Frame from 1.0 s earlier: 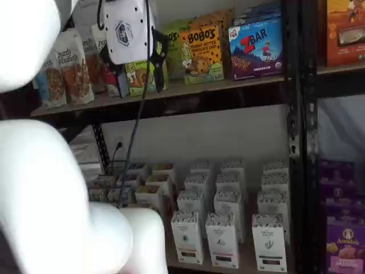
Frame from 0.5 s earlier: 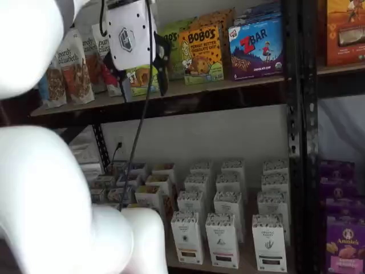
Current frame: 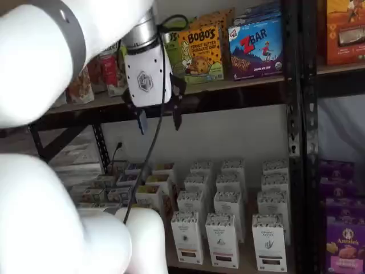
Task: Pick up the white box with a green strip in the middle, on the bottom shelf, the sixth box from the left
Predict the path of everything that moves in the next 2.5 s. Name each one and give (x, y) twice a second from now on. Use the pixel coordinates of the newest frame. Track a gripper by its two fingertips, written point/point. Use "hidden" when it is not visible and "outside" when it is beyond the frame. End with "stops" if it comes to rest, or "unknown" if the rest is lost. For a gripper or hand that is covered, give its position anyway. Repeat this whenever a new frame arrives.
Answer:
gripper: (147, 128)/(178, 124) (164, 158)/(193, 154) (174, 190)/(201, 188) (188, 201)/(215, 200) (203, 217)/(229, 216) (219, 231)/(244, 231)

